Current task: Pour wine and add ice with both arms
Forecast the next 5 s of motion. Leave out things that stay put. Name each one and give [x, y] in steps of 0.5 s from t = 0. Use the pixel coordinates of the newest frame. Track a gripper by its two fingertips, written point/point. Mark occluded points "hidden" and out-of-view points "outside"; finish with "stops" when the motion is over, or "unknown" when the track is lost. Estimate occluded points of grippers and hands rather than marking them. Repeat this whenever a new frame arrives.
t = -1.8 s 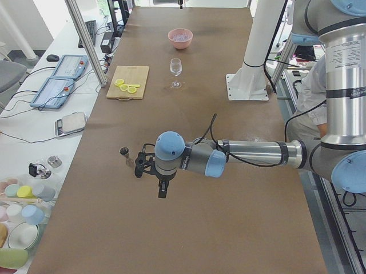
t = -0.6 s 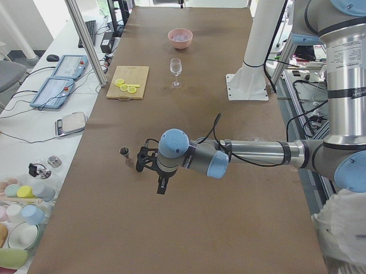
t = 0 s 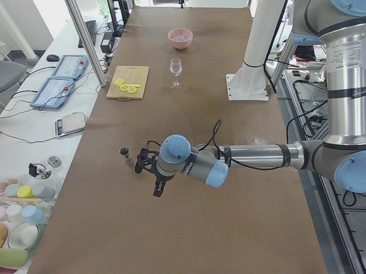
robot's left gripper: [157, 191]/[163, 171] [152, 185]/[162, 166] [135, 176]/[146, 159] [127, 169]/[137, 153] [131, 167]/[138, 152] [131, 168]/[138, 153] [131, 161]/[138, 147] [130, 159]/[137, 146] [128, 161]/[133, 147] [125, 163]/[129, 148] [124, 163]/[128, 148]

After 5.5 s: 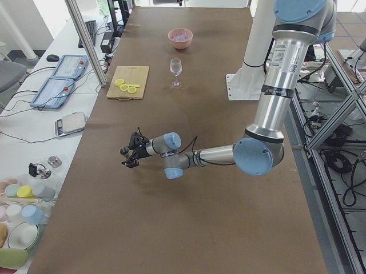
steel jigger: [126, 156] [126, 156] [125, 155] [125, 146] [126, 130] [128, 115] [132, 99] [137, 83] [145, 75] [154, 70] [160, 65]
robot's left gripper: [122, 163]/[126, 148] [121, 160]/[124, 148] [122, 159]/[123, 153] [121, 152]/[123, 147] [123, 133]/[125, 128] [126, 114]/[129, 111] [130, 95]/[133, 92] [135, 84]/[138, 82] [140, 79]/[143, 78] [148, 70]/[151, 69] [158, 64]/[161, 64]
robot's right gripper: [180, 7]/[178, 3] [180, 7]/[178, 3] [180, 7]/[177, 3] [180, 7]/[177, 3] [180, 7]/[177, 3] [179, 6]/[176, 3] [178, 4]/[176, 0] [178, 1]/outside stops

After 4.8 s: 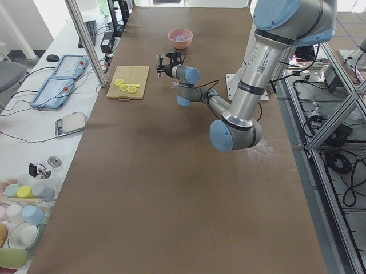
steel jigger: [160, 66] [162, 63] [164, 60] [166, 58] [167, 59] [166, 59] [166, 59] [165, 59] [164, 58] [162, 57] [157, 64]
robot's left gripper: [156, 67]/[159, 67] [159, 57]/[162, 58] [160, 58]/[163, 60] [164, 60]/[166, 62] [164, 60]/[166, 62] [163, 59]/[165, 62] [162, 59]/[164, 62] [161, 58]/[163, 61] [160, 58]/[161, 61] [158, 56]/[159, 59] [157, 55]/[159, 58]

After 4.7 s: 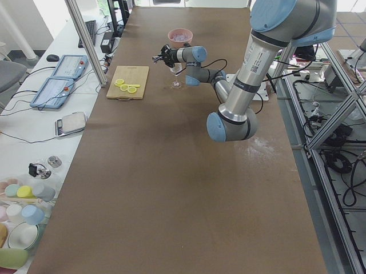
steel jigger: [162, 56] [153, 68] [145, 80] [136, 92] [128, 109] [120, 126] [113, 140] [115, 143] [116, 146] stops
robot's left gripper: [158, 56]/[159, 59] [155, 55]/[156, 59] [146, 70]/[148, 71] [132, 93]/[135, 93] [118, 117]/[120, 114] [113, 134]/[114, 131] [113, 145]/[113, 142] [114, 148]/[114, 145] [114, 148]/[115, 144] [113, 148]/[115, 142] [115, 148]/[118, 136]

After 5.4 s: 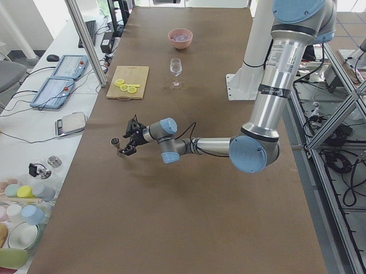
clear ice cube: [180, 37] [180, 37] [180, 37] [180, 37] [180, 37] [181, 36] [181, 37] [180, 45] [178, 51] [176, 53] [174, 55]
robot's left gripper: [125, 154]/[128, 140] [127, 160]/[132, 144] [132, 154]/[137, 137] [140, 156]/[148, 140] [139, 156]/[147, 140] [138, 156]/[147, 140] [138, 156]/[147, 140] [144, 161]/[151, 144] [143, 162]/[150, 145] stops
robot's right gripper: [174, 4]/[172, 1] [175, 13]/[174, 8] [178, 25]/[178, 19] [181, 36]/[180, 30] [181, 39]/[181, 35] [182, 39]/[182, 37] [179, 35]/[179, 33] [177, 40]/[177, 39] [178, 53]/[179, 52] [176, 58]/[176, 57] [174, 58]/[176, 55]

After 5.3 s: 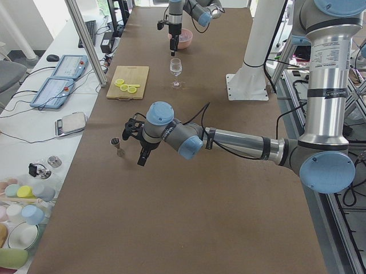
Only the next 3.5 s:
clear ice cube: [173, 56] [175, 70] stops
robot's right gripper: [172, 54]/[174, 49] [168, 35]/[169, 30] [168, 18]/[167, 13] [169, 8]/[166, 3] [171, 7]/[168, 2] stops

